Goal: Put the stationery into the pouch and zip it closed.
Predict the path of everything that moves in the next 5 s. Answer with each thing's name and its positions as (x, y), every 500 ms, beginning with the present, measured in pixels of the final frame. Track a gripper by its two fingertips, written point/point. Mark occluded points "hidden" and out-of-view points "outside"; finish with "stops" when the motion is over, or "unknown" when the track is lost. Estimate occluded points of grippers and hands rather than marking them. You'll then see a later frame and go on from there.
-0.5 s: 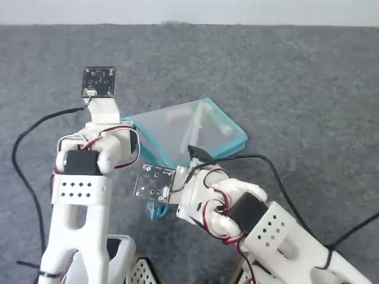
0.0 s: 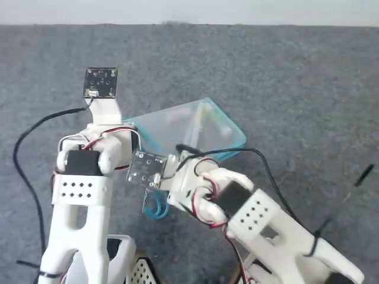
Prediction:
clear zipper pouch with blue trim: (185, 137) (185, 134) (185, 131) (185, 129) (184, 131) (184, 133) (187, 135) (191, 137) (195, 139) (201, 141) (213, 148)
left gripper: (120, 127)/(127, 126) (127, 132)/(144, 139) (135, 138)/(161, 152) (144, 142)/(177, 163) (154, 142)/(184, 158) (153, 135)/(159, 138) (135, 133)/(141, 135) (124, 131)/(130, 133) (119, 130)/(124, 132) (102, 122)/(132, 122) (94, 126)/(142, 128)
right gripper: (163, 161)/(176, 146) (172, 152)/(183, 141) (181, 143)/(189, 136) (188, 137)/(194, 132) (185, 139)/(191, 135) (181, 144)/(187, 139) (180, 149)/(185, 144) (188, 152)/(193, 148) (196, 156)/(201, 152) (209, 154)/(215, 149) (225, 157)/(247, 141)

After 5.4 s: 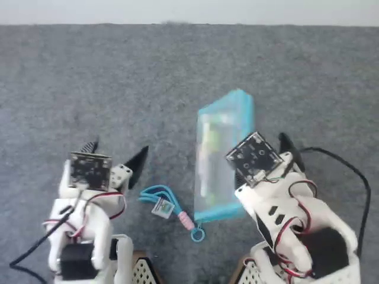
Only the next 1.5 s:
clear zipper pouch with blue trim: (226, 157) (233, 163) (238, 167) (240, 167)
left gripper: (98, 140)/(148, 146) (107, 154)/(153, 160) (115, 167)/(158, 173) (118, 173)/(160, 185)
right gripper: (237, 163)/(282, 133) (254, 172)/(297, 154) (268, 179)/(311, 171) (274, 179)/(318, 173)

